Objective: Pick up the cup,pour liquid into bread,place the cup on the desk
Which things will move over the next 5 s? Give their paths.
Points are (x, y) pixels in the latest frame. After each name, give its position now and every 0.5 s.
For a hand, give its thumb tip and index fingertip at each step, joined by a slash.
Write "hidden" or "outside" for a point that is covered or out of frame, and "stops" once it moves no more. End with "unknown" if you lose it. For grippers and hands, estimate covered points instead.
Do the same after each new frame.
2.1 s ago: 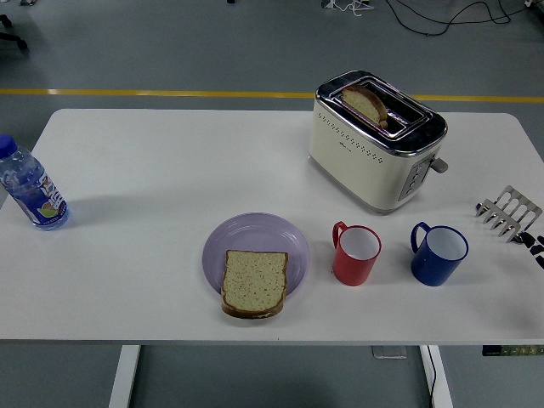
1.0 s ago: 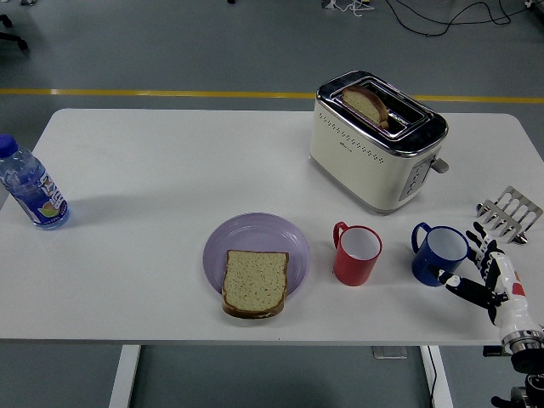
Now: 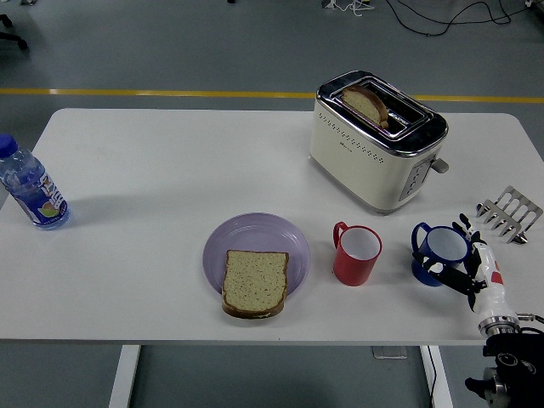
blue mug: (439, 254) (439, 254) (439, 254) (439, 254) (441, 253) (445, 252) (452, 236) (462, 208) (435, 176) (385, 164) (320, 168)
black and white robot hand: (414, 253)/(461, 214) (415, 254)/(461, 218) (414, 257)/(456, 224) (414, 255)/(451, 225) (417, 253)/(449, 229) (422, 250)/(453, 234) (429, 232)/(461, 218) (438, 204)/(473, 189) (409, 176)/(446, 153) (360, 169)/(396, 135) (296, 179)/(327, 138)

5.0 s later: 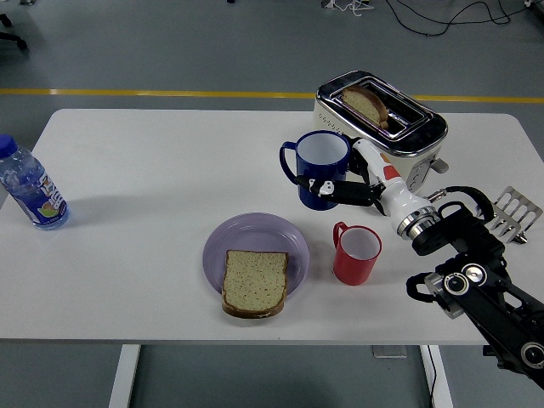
blue mug: (320, 168) (292, 168) (279, 170) (273, 176) (274, 178) (275, 177) (282, 171) (294, 159) (325, 143) (382, 131) (449, 129)
black and white robot hand: (296, 179)/(327, 138) (271, 186)/(296, 139) (261, 197)/(276, 145) (259, 203)/(260, 152) (267, 201)/(254, 156) (272, 198)/(253, 155) (280, 193)/(260, 148) (282, 183)/(278, 134) (303, 162)/(325, 115) (355, 140)/(392, 104) (420, 132)/(462, 106)

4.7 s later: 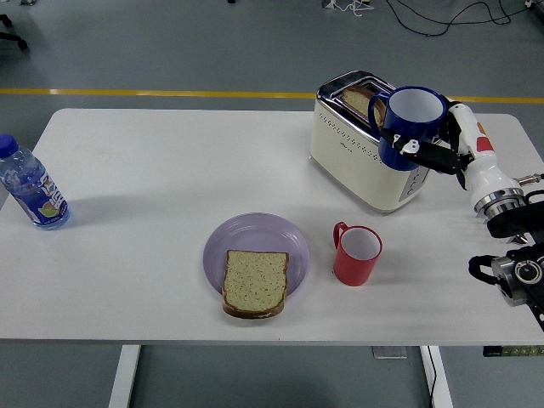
blue mug: (410, 127) (475, 131) (478, 167) (480, 200) (470, 222) (455, 237) (444, 248) (439, 251) stops
black and white robot hand: (381, 132)/(421, 102) (445, 132)/(490, 109) (449, 168)/(491, 146) (451, 201)/(490, 180) (444, 223)/(481, 201) (430, 238)/(465, 216) (421, 249)/(451, 225) (418, 251)/(445, 227) (417, 251)/(445, 226) (416, 251)/(445, 227) (413, 253)/(444, 229)

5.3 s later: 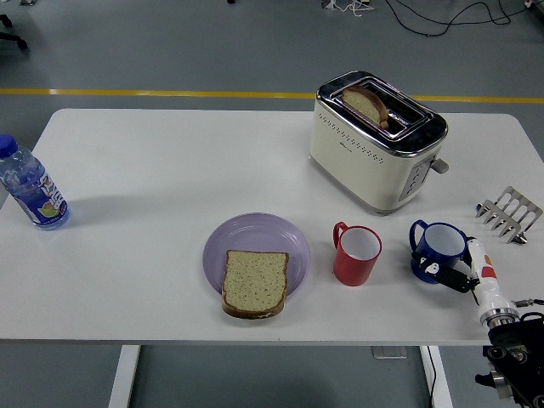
black and white robot hand: (412, 253)/(444, 229) (412, 255)/(443, 228) (410, 255)/(437, 222) (414, 258)/(451, 214) (418, 263)/(454, 214) (417, 262)/(452, 212) (418, 255)/(456, 203) (417, 244)/(460, 190) (440, 194)/(496, 142) (526, 138)/(542, 98) outside

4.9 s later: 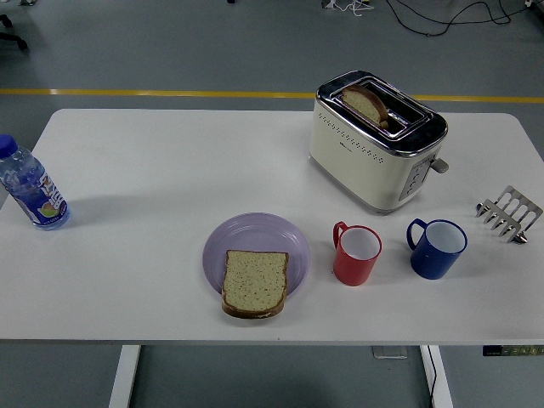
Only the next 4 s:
black and white robot hand: outside (542, 238)/(530, 186) (542, 251)/(516, 201) (542, 254)/(516, 203) (541, 259)/(512, 209) (542, 261)/(512, 211) (542, 264)/(513, 214) (541, 265)/(512, 215) (537, 259)/(507, 208)

